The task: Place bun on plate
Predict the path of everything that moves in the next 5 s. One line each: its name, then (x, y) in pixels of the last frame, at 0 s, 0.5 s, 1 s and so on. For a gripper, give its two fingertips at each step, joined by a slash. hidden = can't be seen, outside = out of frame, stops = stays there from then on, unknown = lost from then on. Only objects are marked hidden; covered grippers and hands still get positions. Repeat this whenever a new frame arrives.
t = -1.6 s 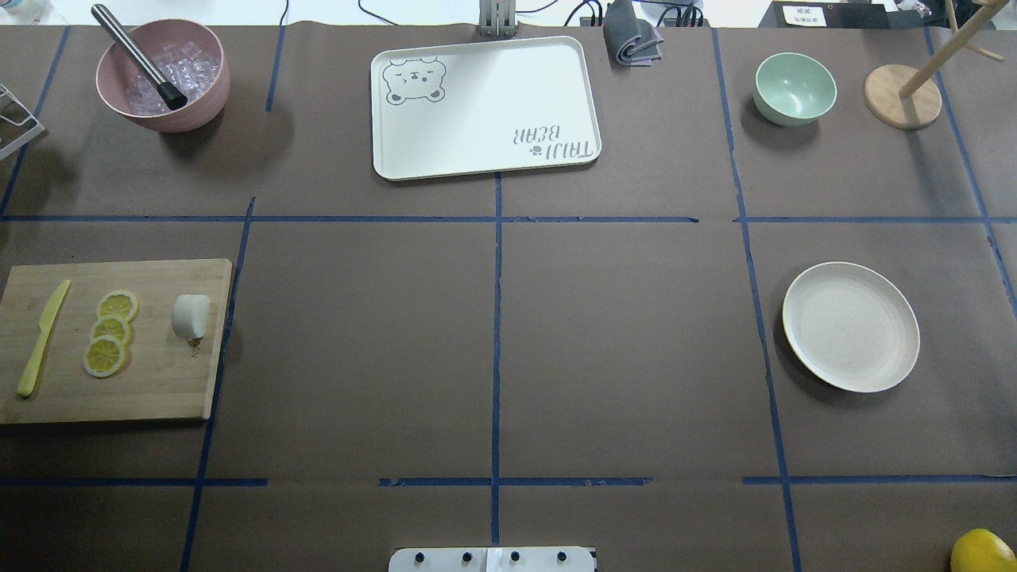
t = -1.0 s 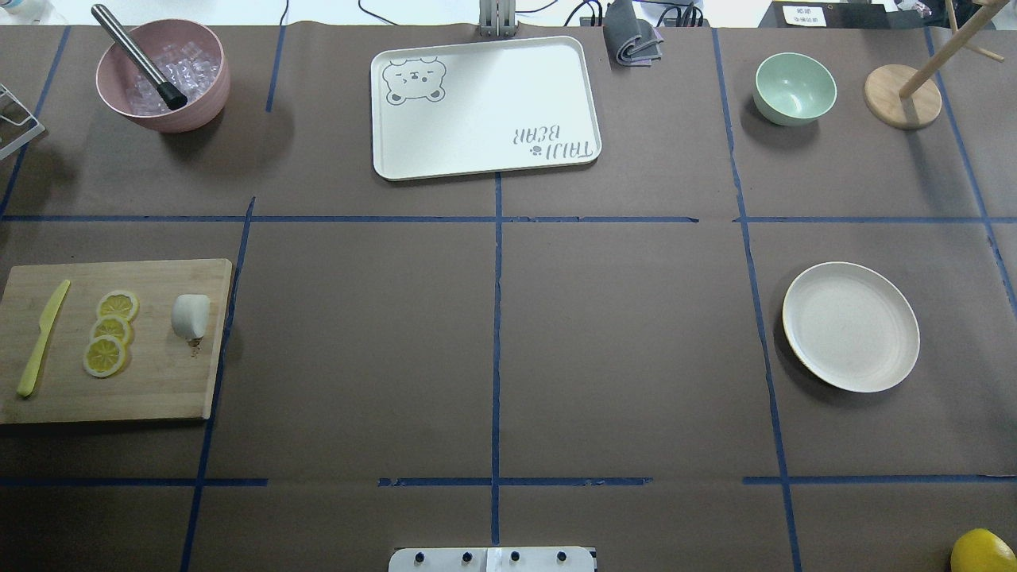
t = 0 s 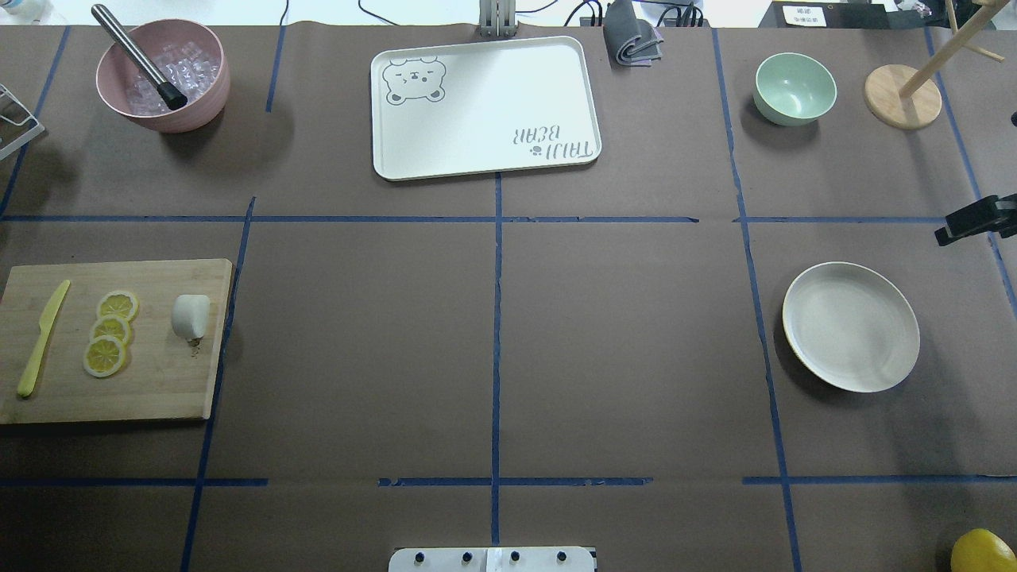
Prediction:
round white plate: (850, 327) (850, 327) (850, 327) (850, 327) (826, 319) (733, 295) (579, 259) (502, 283) (494, 300) stops
robot's right gripper: (939, 240)/(995, 232) (881, 281)/(935, 278) (884, 312)/(934, 309) (886, 321)/(920, 318) (890, 318)/(894, 317) (801, 268)/(804, 268) (639, 250)/(641, 251) (560, 284)/(562, 284) (543, 300)/(559, 303) (559, 257)/(613, 263) (704, 186)/(764, 177)

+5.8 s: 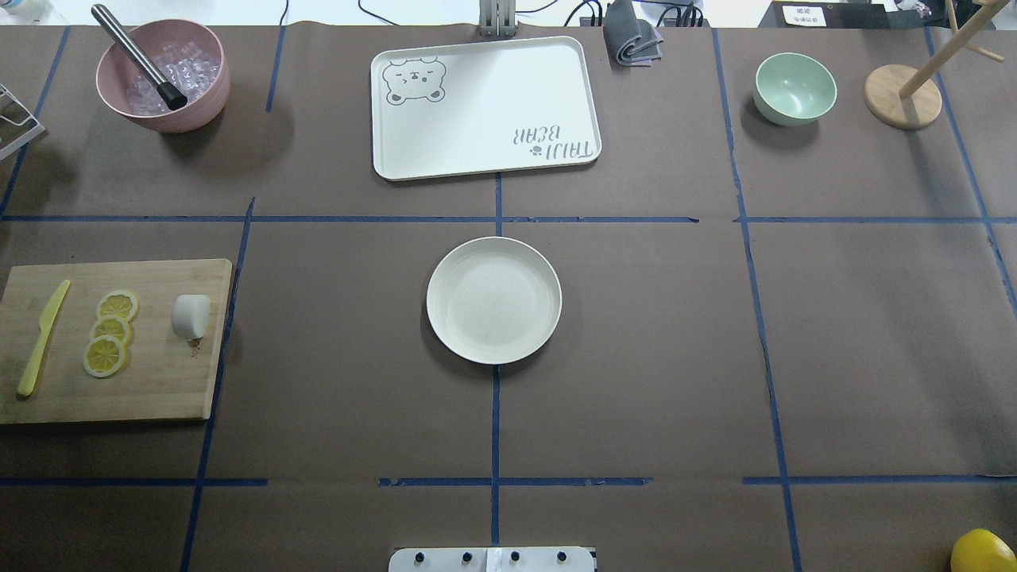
white bun: (191, 316) (191, 316) (191, 316) (191, 316) (191, 316) (191, 316) (191, 316) (248, 286) (331, 268) (429, 271) (488, 286)
robot's left gripper: outside outside (41, 231)/(96, 239) (168, 287)/(227, 285) (167, 301)/(226, 298) (158, 310)/(218, 307) (182, 310)/(202, 310) (234, 283)/(245, 282) (325, 252)/(337, 252) (437, 258)/(449, 257) (492, 278)/(503, 278)

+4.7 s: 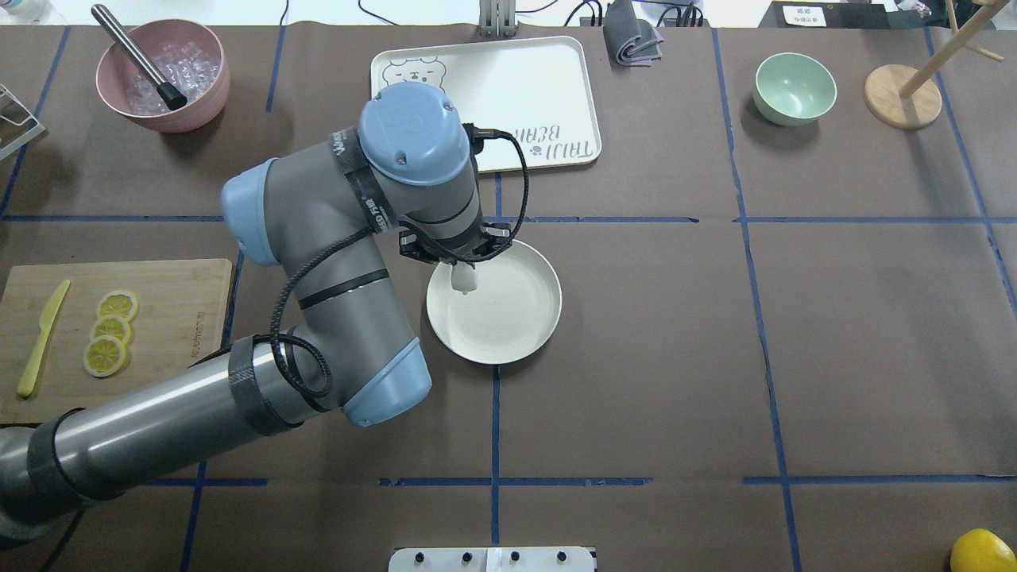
white bun: (464, 273) (501, 293) (503, 302) stops
robot's left gripper: (459, 263)/(471, 263) (499, 286)/(512, 285) (489, 295)/(517, 295) (431, 261)/(496, 264) (238, 151)/(312, 167) (43, 90)/(122, 108) outside outside outside outside outside

